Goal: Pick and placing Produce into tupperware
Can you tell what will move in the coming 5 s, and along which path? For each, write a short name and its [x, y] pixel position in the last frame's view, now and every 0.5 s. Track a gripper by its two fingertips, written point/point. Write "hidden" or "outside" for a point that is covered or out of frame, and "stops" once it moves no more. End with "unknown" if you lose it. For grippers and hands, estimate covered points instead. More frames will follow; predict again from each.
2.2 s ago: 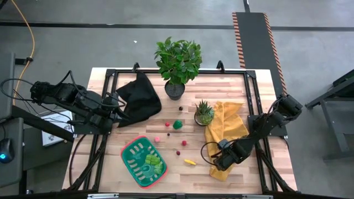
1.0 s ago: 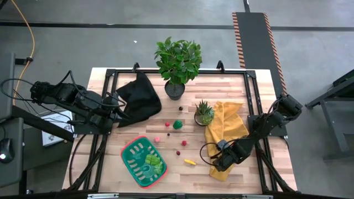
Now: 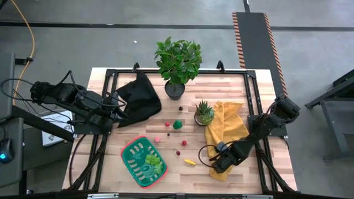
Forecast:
small olive-green toy vegetable: hidden hidden hidden hidden hidden hidden [178, 152] [172, 150] [164, 155] [156, 160] [154, 161]
robot's left gripper: [129, 118]/[129, 120] [129, 118]/[129, 120] [129, 118]/[129, 120] [129, 118]/[129, 120] [129, 118]/[129, 120] [129, 118]/[129, 120] [129, 118]/[129, 120] [129, 118]/[129, 121] [125, 123]/[125, 126] [122, 130]/[121, 132] [128, 132]/[127, 134]
robot's right gripper: [221, 165]/[227, 161] [222, 164]/[225, 161] [219, 162]/[223, 159] [217, 162]/[221, 160] [213, 165]/[217, 163] [184, 164]/[185, 162] [175, 154]/[175, 152] [168, 155]/[168, 152] [156, 163]/[158, 158] [152, 164]/[154, 160] [149, 163]/[151, 159]

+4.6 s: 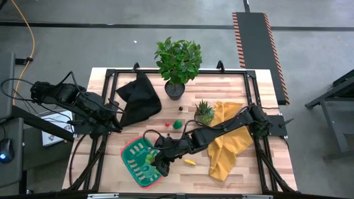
robot's left gripper: [122, 130]/[121, 132] [128, 134]/[127, 137] [133, 145]/[131, 147] [133, 144]/[132, 146] [133, 144]/[132, 146] [133, 144]/[132, 146] [133, 144]/[132, 146] [133, 144]/[132, 146] [133, 144]/[132, 146] [133, 144]/[132, 146] [136, 141]/[135, 143]
robot's right gripper: [152, 163]/[154, 159] [149, 163]/[151, 159] [152, 166]/[153, 161] [152, 169]/[153, 165] [152, 169]/[153, 165] [156, 167]/[158, 162] [156, 168]/[158, 162] [155, 168]/[157, 162] [155, 169]/[157, 162] [157, 157]/[160, 150] [176, 147]/[179, 140]

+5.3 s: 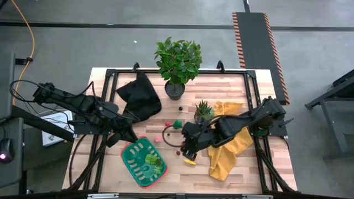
robot's left gripper: [137, 140]/[136, 142] [143, 135]/[142, 137] [152, 121]/[151, 124] [168, 114]/[169, 121] [175, 119]/[177, 124] [176, 120]/[179, 127] [176, 119]/[181, 128] [176, 115]/[181, 124] [177, 117]/[182, 126] stops
robot's right gripper: [183, 142]/[187, 134] [202, 130]/[206, 124] [201, 138]/[204, 134] [200, 138]/[202, 134] [213, 133]/[215, 128] stops

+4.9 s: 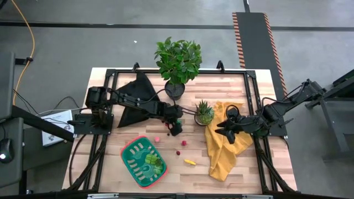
dark green toy vegetable: [178, 124] [178, 124] [177, 124] [177, 124] [177, 124] [177, 124] [179, 125] [179, 129] [169, 139] [160, 146] hidden
robot's left gripper: [176, 118]/[181, 127] [175, 117]/[179, 126] [175, 118]/[179, 126] [174, 119]/[178, 126] [175, 119]/[178, 126] [175, 121]/[178, 126] [177, 124]/[179, 130] [180, 126]/[181, 132] [167, 136]/[167, 143] [151, 145]/[150, 153] [144, 152]/[143, 161]

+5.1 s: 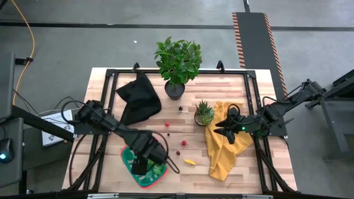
robot's left gripper: [143, 152]/[142, 160] [141, 150]/[140, 159] [134, 153]/[133, 162] [137, 153]/[139, 161] [138, 154]/[139, 161] [137, 153]/[139, 165] [137, 161]/[137, 171] [152, 146]/[153, 155] [167, 135]/[168, 142] [159, 121]/[159, 127] [159, 123]/[159, 129]

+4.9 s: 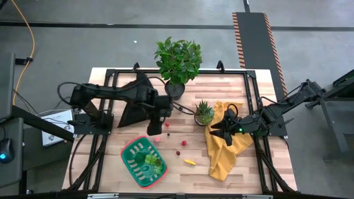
robot's left gripper: [159, 122]/[159, 127] [161, 127]/[162, 132] [160, 129]/[162, 133] [159, 133]/[161, 138] [158, 130]/[161, 135] [158, 130]/[161, 135] [156, 132]/[159, 136] [158, 133]/[161, 138] [157, 133]/[160, 138] [157, 134]/[159, 138] [155, 135]/[158, 140]

